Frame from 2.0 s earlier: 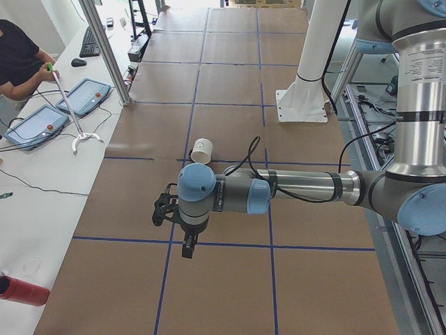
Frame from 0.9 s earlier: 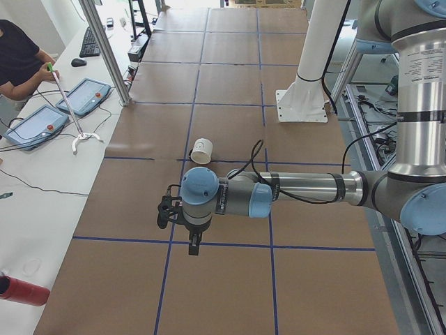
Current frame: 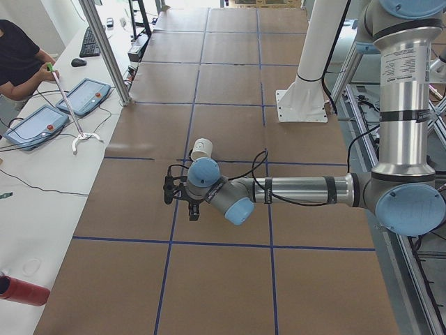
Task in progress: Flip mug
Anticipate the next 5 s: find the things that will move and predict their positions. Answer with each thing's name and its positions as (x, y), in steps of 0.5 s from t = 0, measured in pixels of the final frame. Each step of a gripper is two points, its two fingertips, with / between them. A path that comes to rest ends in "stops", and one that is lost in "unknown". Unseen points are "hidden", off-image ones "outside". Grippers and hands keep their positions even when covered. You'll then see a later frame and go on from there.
robot's left gripper: (191, 214)/(191, 191) (186, 190)/(184, 169) (183, 173)/(181, 153) (187, 162)/(185, 143) (194, 163)/(194, 144) (197, 160)/(197, 141) (194, 157)/(195, 139) (195, 157)/(196, 140) (198, 156)/(198, 140) (200, 151)/(200, 142) (203, 147)/(203, 142)

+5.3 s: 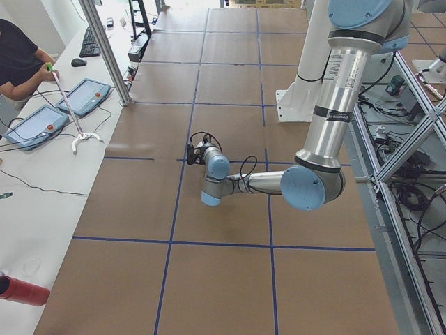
white mug with black handle: (204, 149) (203, 139) (201, 129) (201, 119) (206, 108) (210, 98) (215, 96) (215, 97) (214, 98) stops
robot's left gripper: (204, 144)/(204, 142) (205, 138)/(205, 137) (202, 129)/(202, 128) (195, 118)/(195, 116) (194, 105)/(193, 103) (206, 97)/(205, 96) (214, 93)/(213, 93) (212, 94)/(211, 94) stops

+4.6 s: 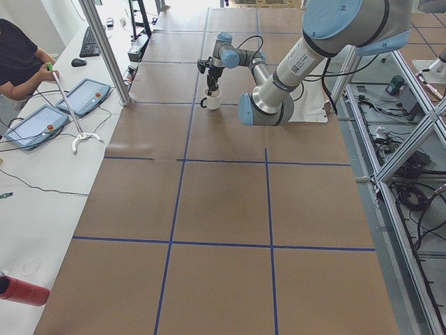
robot's left gripper: (209, 96)/(209, 95) (209, 96)/(209, 95) (209, 95)/(209, 95) (209, 97)/(208, 95) (211, 97)/(208, 89) (206, 89)/(203, 80) (197, 90)/(196, 80) (176, 114)/(181, 102) (165, 174)/(173, 155) (188, 249)/(195, 224) (201, 255)/(205, 228)

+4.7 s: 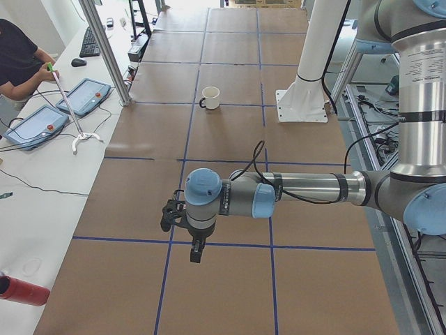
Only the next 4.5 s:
robot's left gripper: (197, 257)/(203, 231) (202, 251)/(205, 224) (205, 253)/(208, 226) (204, 251)/(208, 224) (201, 239)/(205, 213) (203, 240)/(207, 214) (209, 239)/(212, 214) (208, 235)/(211, 210) (209, 238)/(214, 214) (208, 239)/(214, 215)

